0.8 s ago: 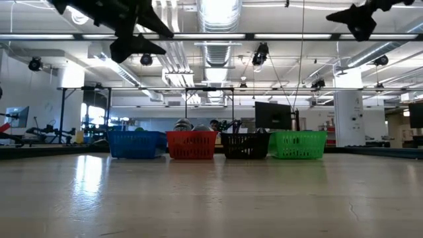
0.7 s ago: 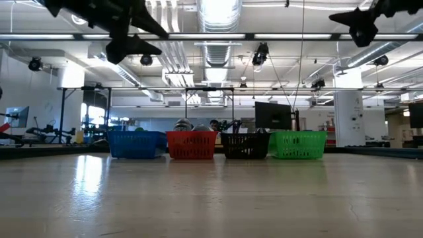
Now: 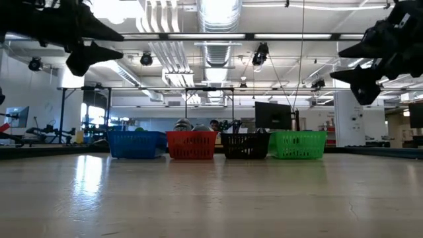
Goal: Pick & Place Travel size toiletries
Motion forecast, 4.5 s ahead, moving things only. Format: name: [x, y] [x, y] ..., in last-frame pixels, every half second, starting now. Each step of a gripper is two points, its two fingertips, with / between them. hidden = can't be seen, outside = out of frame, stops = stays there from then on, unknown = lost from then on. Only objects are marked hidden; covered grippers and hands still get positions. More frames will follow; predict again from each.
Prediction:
robot's left gripper: [121, 51]/[123, 35] [110, 66]/[110, 52] [109, 84]/[110, 69] [109, 76]/[109, 59] [109, 74]/[108, 57] [110, 71]/[107, 60] [109, 70]/[103, 59] [108, 74]/[104, 56] stops
robot's right gripper: [341, 55]/[332, 74] [337, 56]/[328, 79] [339, 45]/[327, 73] [340, 44]/[326, 75] [339, 45]/[326, 75] [338, 48]/[327, 74] [337, 50]/[328, 73] [337, 50]/[327, 73] [338, 48]/[327, 75] [339, 45]/[326, 77]

